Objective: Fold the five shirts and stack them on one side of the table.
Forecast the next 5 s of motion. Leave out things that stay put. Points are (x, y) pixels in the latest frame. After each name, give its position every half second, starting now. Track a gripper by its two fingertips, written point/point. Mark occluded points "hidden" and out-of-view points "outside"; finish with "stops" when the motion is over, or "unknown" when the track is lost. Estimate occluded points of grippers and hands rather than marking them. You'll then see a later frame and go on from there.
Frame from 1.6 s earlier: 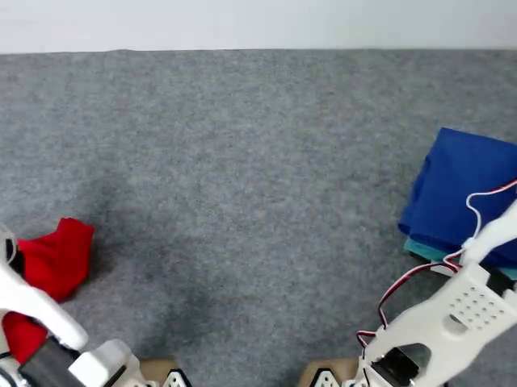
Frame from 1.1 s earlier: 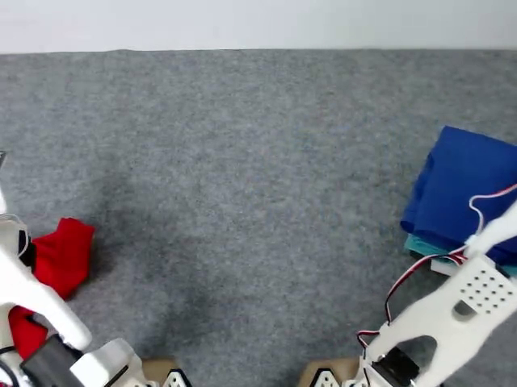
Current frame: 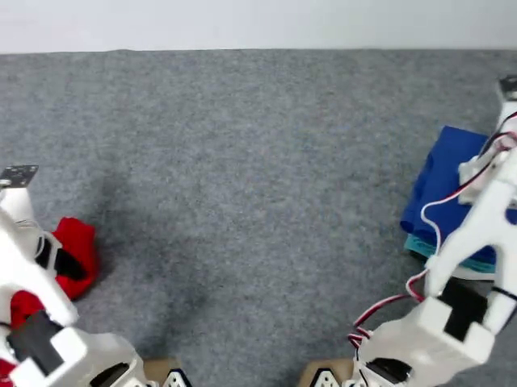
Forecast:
red t-shirt: (40, 292) (49, 271) (58, 250) (138, 223) (186, 206) (186, 206) (186, 206) (186, 206) (185, 203) (178, 190) (173, 197)
left gripper: (86, 275)/(74, 281) (93, 239)/(85, 242) (100, 203)/(95, 204) (168, 183)/(162, 182) (192, 180)/(180, 176) (171, 227)/(149, 217) (177, 294)/(155, 283) (181, 300)/(164, 291) (166, 282)/(161, 279) (104, 220)/(99, 218) (54, 185)/(49, 185)
right gripper: (486, 205)/(509, 210) (477, 206)/(500, 211) (469, 208)/(491, 213) (468, 207)/(490, 212) (452, 204)/(474, 210) (427, 206)/(449, 211) (425, 215)/(447, 220) (434, 218)/(455, 223) (434, 218)/(455, 223) (430, 216)/(451, 221) (413, 209)/(434, 212)

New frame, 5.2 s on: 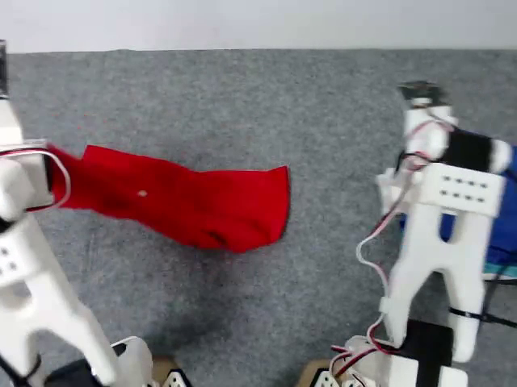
red t-shirt: (171, 199) (162, 223) (162, 224) (162, 224) (162, 224) (171, 185) (180, 145) (196, 126) (209, 132) (211, 177) (208, 214)
left gripper: (34, 171)/(29, 172) (46, 239)/(41, 240) (44, 262)/(40, 263) (44, 263)/(40, 264) (44, 263)/(40, 264) (40, 221)/(35, 223) (35, 180)/(30, 182) (16, 94)/(12, 96) (2, 36)/(0, 39) outside (40, 131)/(35, 130)
right gripper: (406, 206)/(427, 208) (288, 211)/(305, 201) (191, 222)/(204, 208) (160, 242)/(173, 229) (158, 234)/(162, 230) (212, 161)/(216, 157) (265, 87)/(271, 84) (351, 44)/(359, 41) (427, 34)/(440, 32) (438, 86)/(452, 86) (385, 149)/(393, 145)

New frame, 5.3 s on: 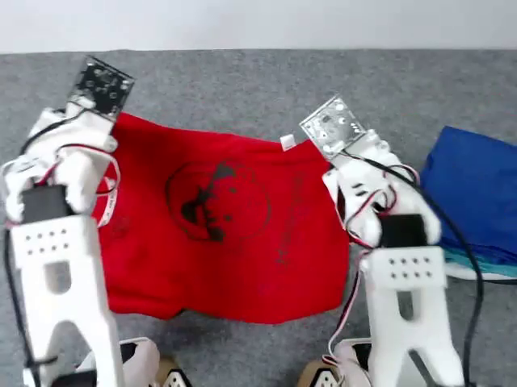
red t-shirt: (212, 221) (217, 192) (211, 177) (210, 204) (211, 222) (214, 227) stops
left gripper: (90, 145)/(86, 143) (105, 115)/(100, 113) (100, 101)/(95, 100) (100, 155)/(95, 153) (103, 205)/(98, 203) (115, 245)/(108, 243) (114, 248)/(99, 243) (115, 215)/(99, 210) (116, 205)/(101, 200) (117, 200)/(104, 196) (120, 196)/(110, 193)
right gripper: (350, 161)/(355, 158) (330, 105)/(335, 102) (317, 84)/(322, 81) (322, 133)/(327, 129) (348, 184)/(352, 181) (358, 207)/(365, 202) (357, 207)/(369, 198) (343, 184)/(357, 175) (333, 171)/(346, 162) (324, 160)/(336, 152) (300, 169)/(309, 163)

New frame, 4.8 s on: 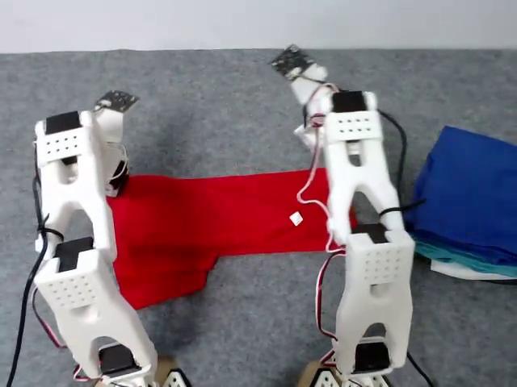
left gripper: (118, 197)/(106, 193) (124, 199)/(115, 197) (129, 202)/(122, 201) (131, 196)/(124, 195) (141, 238)/(133, 235) (150, 266)/(142, 263) (153, 271)/(146, 268) (156, 239)/(150, 237) (145, 239)/(139, 237) (143, 243)/(137, 240) (156, 263)/(149, 260)
right gripper: (318, 153)/(330, 145) (291, 173)/(298, 168) (294, 165)/(299, 161) (297, 159)/(302, 155) (309, 162)/(315, 158) (330, 159)/(335, 156) (338, 158)/(343, 155) stops

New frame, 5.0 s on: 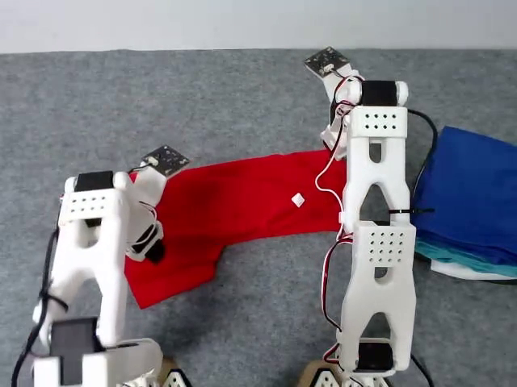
left gripper: (156, 263)/(149, 260) (155, 262)/(149, 259) (143, 266)/(137, 264) (143, 281)/(137, 279) (145, 277)/(139, 274) (143, 260)/(136, 257) (149, 282)/(142, 279) (149, 287)/(142, 284) (145, 281)/(138, 278) (141, 274)/(134, 272) (125, 275)/(118, 273)
right gripper: (338, 158)/(343, 155) (338, 158)/(343, 155) (338, 158)/(343, 155) (345, 158)/(351, 155) (352, 160)/(357, 157) (341, 167)/(347, 164) (317, 181)/(322, 178) (314, 187)/(320, 184) (325, 187)/(331, 183) (337, 186)/(343, 183) (338, 187)/(343, 184)

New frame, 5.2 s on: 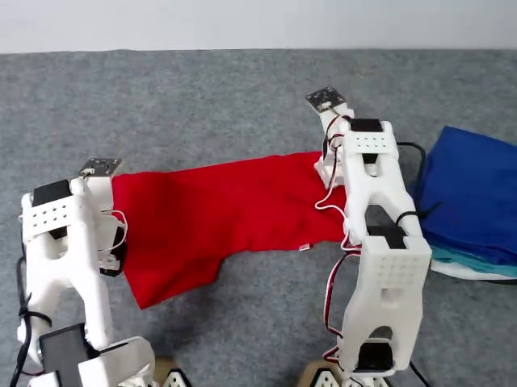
left gripper: (115, 277)/(109, 275) (115, 277)/(109, 275) (115, 277)/(109, 275) (115, 275)/(108, 273) (118, 267)/(111, 265) (128, 250)/(121, 248) (128, 260)/(121, 258) (134, 234)/(128, 232) (134, 224)/(127, 222) (109, 227)/(102, 225) (72, 228)/(65, 228)
right gripper: (335, 188)/(341, 185) (323, 183)/(329, 180) (320, 168)/(325, 165) (325, 154)/(331, 151) (328, 151)/(333, 148) (322, 162)/(328, 159) (338, 156)/(344, 153) (291, 162)/(297, 158) (266, 163)/(271, 159) stops

